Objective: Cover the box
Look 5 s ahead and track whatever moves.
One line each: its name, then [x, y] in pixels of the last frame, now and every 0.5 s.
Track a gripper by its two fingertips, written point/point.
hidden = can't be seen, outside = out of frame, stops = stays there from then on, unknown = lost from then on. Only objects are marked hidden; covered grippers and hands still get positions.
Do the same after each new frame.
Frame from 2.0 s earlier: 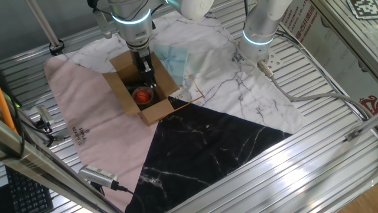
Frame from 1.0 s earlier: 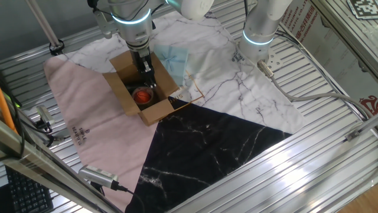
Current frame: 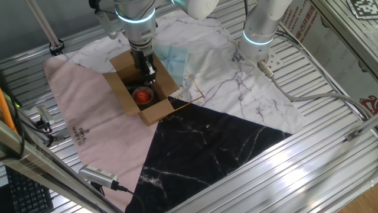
gripper: [149, 83]/[143, 75] [147, 79]/[146, 78] [146, 79]/[146, 79] [145, 79]/[145, 79] [145, 79]/[145, 79] [148, 94]/[148, 94] [155, 102]/[155, 102] [157, 111]/[157, 111] stops

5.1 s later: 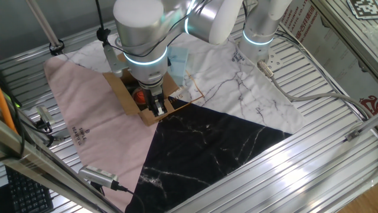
gripper: [156, 113]/[156, 113] [156, 113]/[156, 113] [156, 113]/[156, 113] [156, 113]/[156, 113] [156, 113]/[156, 113] [159, 116]/[159, 116] [164, 121]/[164, 121] [166, 123]/[166, 123] stops

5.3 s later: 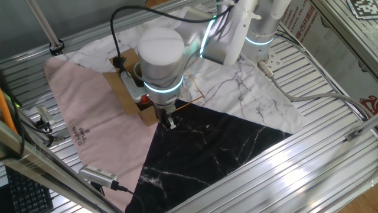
gripper: [165, 124]/[165, 124] [163, 121]/[163, 121] [163, 121]/[163, 121] [163, 120]/[163, 120] [162, 118]/[162, 118] [160, 115]/[160, 115] [159, 111]/[159, 111] [157, 106]/[157, 106] [156, 101]/[156, 101] [155, 98]/[155, 98] [155, 99]/[155, 99]

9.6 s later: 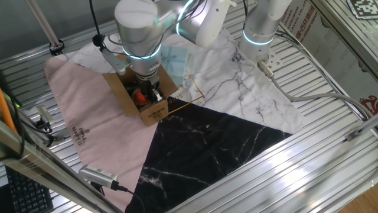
gripper: [151, 102]/[151, 102] [150, 100]/[150, 100] [150, 94]/[150, 94] [148, 82]/[148, 82] [146, 79]/[146, 79] [147, 78]/[147, 78] [147, 78]/[147, 78] [147, 78]/[147, 78] [147, 78]/[147, 78] [146, 78]/[146, 78] [138, 67]/[138, 67]

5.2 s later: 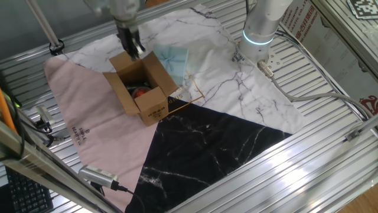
gripper: [134, 60]/[134, 60] [125, 58]/[125, 58] [123, 59]/[123, 59] [123, 59]/[123, 59] [123, 59]/[123, 59] [124, 59]/[124, 59] [121, 54]/[121, 54] [115, 44]/[115, 44] [111, 42]/[111, 42] [114, 45]/[114, 45] [116, 49]/[116, 49]

